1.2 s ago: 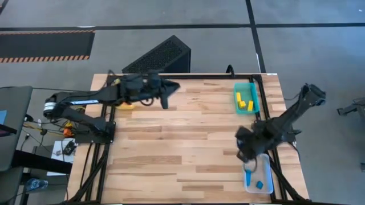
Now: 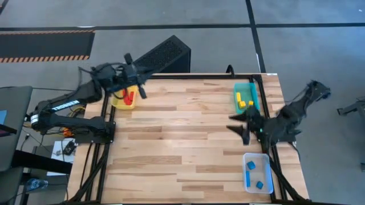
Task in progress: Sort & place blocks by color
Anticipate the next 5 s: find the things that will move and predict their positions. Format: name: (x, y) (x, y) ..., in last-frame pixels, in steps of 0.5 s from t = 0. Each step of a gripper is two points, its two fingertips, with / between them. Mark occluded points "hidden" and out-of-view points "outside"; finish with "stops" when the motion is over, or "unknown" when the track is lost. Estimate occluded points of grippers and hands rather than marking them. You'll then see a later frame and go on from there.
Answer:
robot's left gripper: (155, 68)/(155, 68) (164, 93)/(164, 93) (155, 106)/(155, 106) (147, 111)/(147, 111) (142, 111)/(142, 111) (141, 111)/(141, 111) (143, 113)/(143, 113) (143, 118)/(143, 118) stops
robot's right gripper: (227, 130)/(230, 121) (213, 108)/(212, 104) (228, 90)/(228, 90) (230, 96)/(230, 96) (242, 99)/(242, 98) (231, 113)/(231, 113) (228, 121)/(228, 121) (225, 124)/(225, 123) stops

